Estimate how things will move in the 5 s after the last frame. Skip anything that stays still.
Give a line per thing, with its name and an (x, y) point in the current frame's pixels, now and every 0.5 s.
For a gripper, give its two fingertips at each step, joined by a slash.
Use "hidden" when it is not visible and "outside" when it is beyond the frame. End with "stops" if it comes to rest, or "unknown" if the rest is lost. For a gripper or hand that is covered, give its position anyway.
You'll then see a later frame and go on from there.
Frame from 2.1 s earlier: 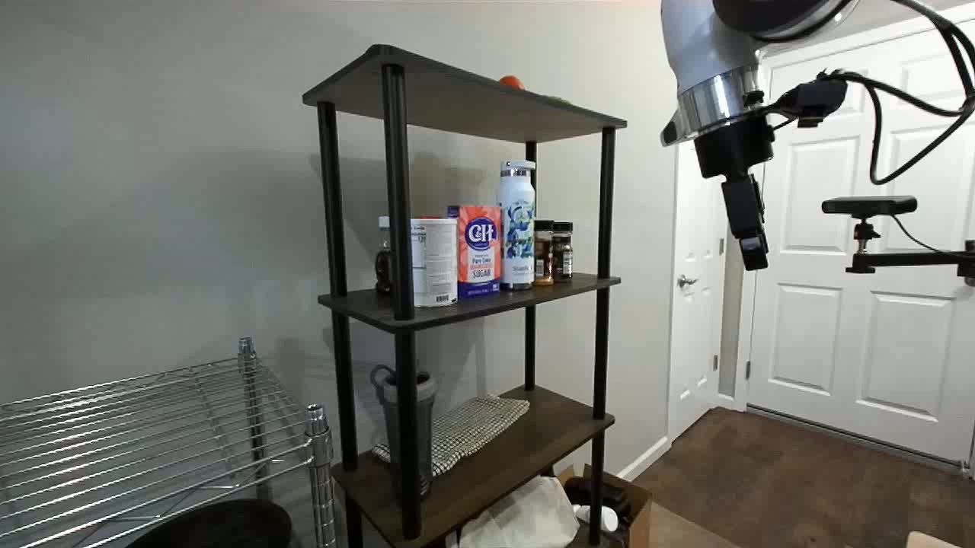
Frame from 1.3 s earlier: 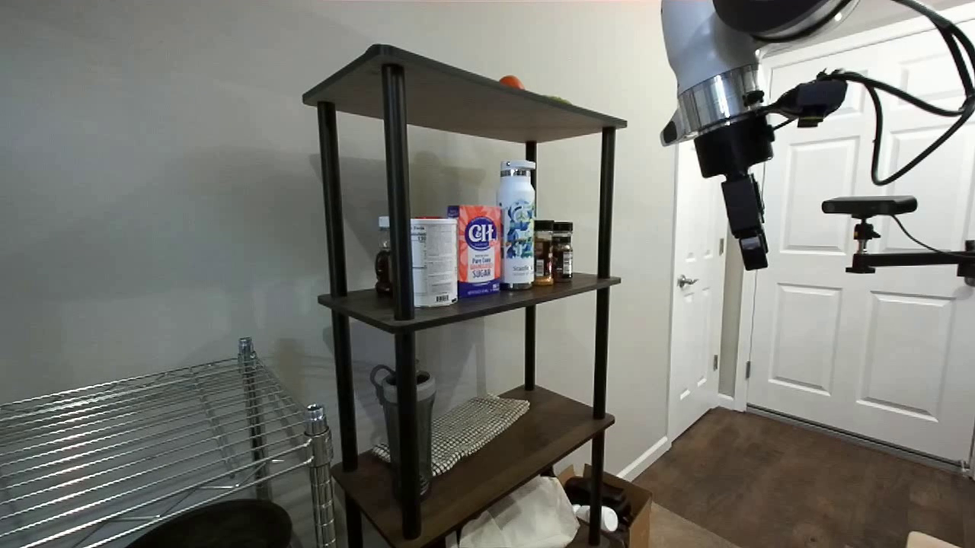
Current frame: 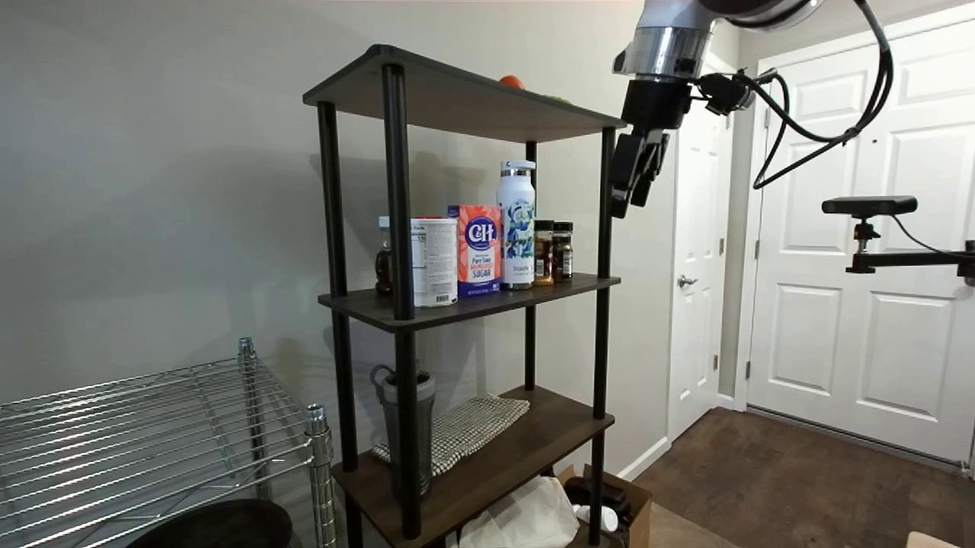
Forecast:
gripper: (637, 206)/(617, 217) (638, 204)/(617, 214) (611, 218)/(583, 225) (593, 239)/(551, 239) (591, 252)/(540, 241) (578, 249)/(528, 228) (577, 250)/(528, 228) (571, 263)/(524, 234) (550, 277)/(512, 246) (519, 256)/(502, 221) (507, 237)/(501, 200)

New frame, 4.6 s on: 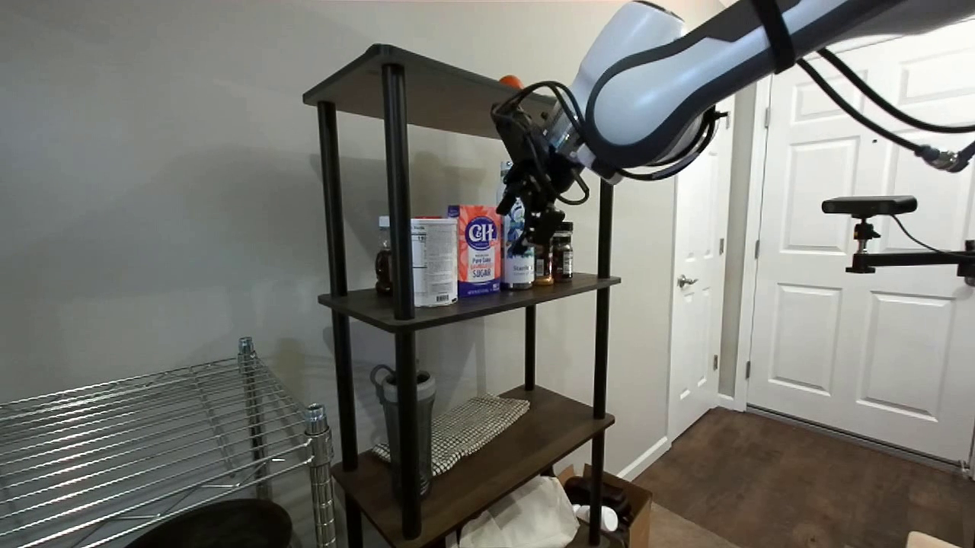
gripper: (515, 252)/(502, 216) (506, 236)/(500, 198) (499, 227)/(493, 188) (496, 224)/(489, 185) (497, 226)/(490, 187) (497, 226)/(491, 188) (486, 223)/(479, 185) (477, 231)/(469, 193) (477, 237)/(470, 200) (483, 242)/(477, 206) (483, 242)/(477, 207)

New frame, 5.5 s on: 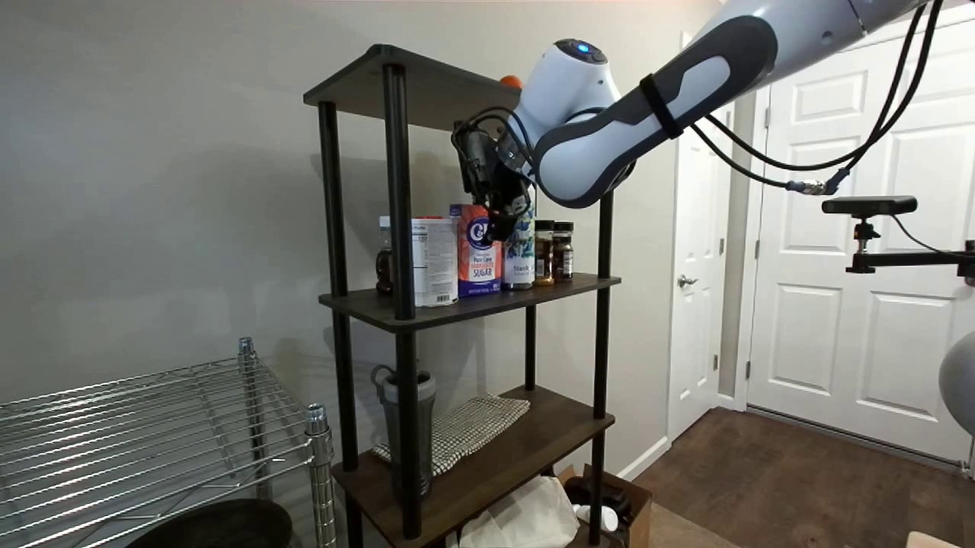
gripper: (485, 242)/(478, 207) (484, 242)/(477, 207) (486, 243)/(479, 207) (491, 243)/(483, 207) (498, 243)/(489, 206) (505, 244)/(495, 206) (507, 245)/(497, 207) stops

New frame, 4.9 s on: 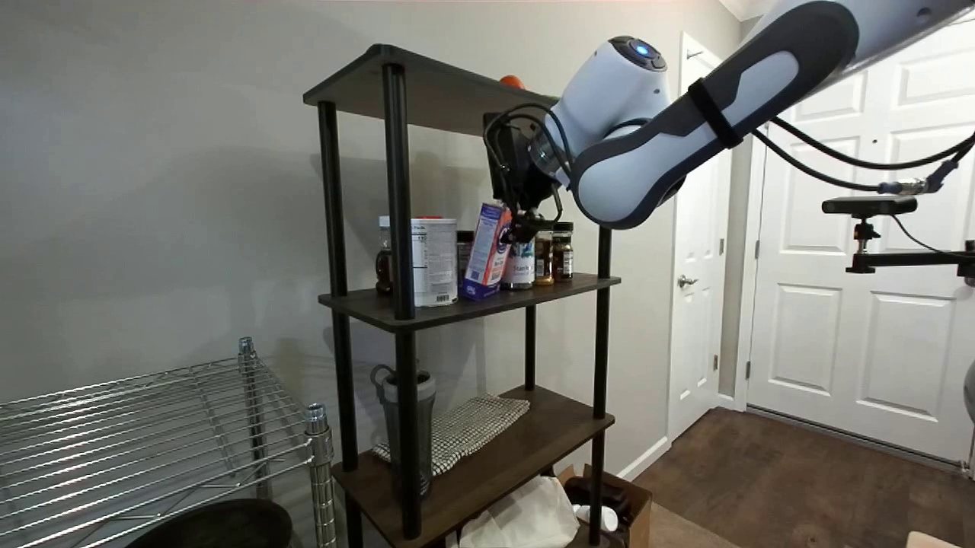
gripper: (504, 240)/(498, 200) (503, 248)/(496, 207) (503, 248)/(496, 207) (498, 235)/(491, 192) (499, 236)/(486, 193) (501, 231)/(483, 188) (502, 224)/(480, 182) (504, 225)/(476, 187) (501, 231)/(471, 195) (500, 238)/(466, 203) (502, 237)/(467, 203)

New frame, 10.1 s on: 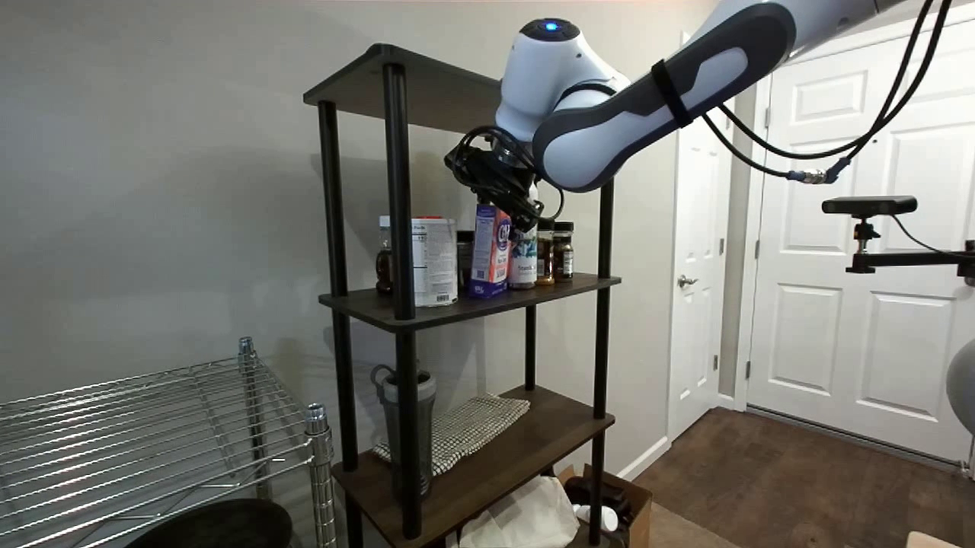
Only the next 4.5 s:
pink and blue C&H sugar box: (491, 251) (484, 250) (484, 250) (487, 245) (489, 241) (500, 238) (521, 251) (539, 255) (554, 261) (570, 268)
gripper: (511, 236)/(485, 214) (505, 235)/(492, 224) (505, 236)/(493, 225) (512, 233)/(499, 223) (514, 227)/(500, 216) (524, 224)/(509, 214) (545, 231)/(529, 221) (562, 234)/(546, 226) (575, 239)/(558, 231) (599, 252)/(582, 245)

